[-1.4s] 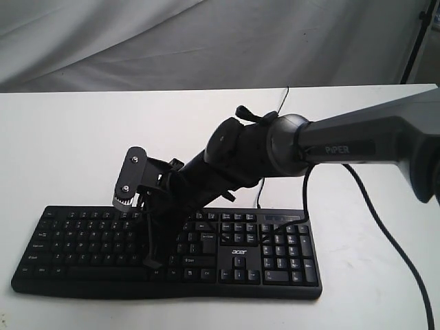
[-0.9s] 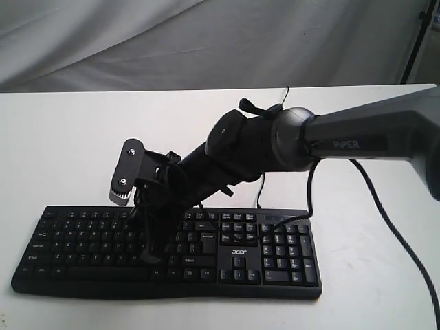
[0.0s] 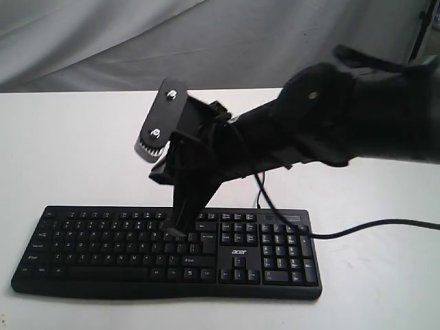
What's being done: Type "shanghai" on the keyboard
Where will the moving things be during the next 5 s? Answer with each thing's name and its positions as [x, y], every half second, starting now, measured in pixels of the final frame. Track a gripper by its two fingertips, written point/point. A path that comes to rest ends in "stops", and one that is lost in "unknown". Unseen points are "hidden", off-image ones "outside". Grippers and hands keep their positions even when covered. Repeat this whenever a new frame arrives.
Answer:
robot's right gripper: [152, 181]/[152, 181] outside outside outside outside outside outside outside outside stops

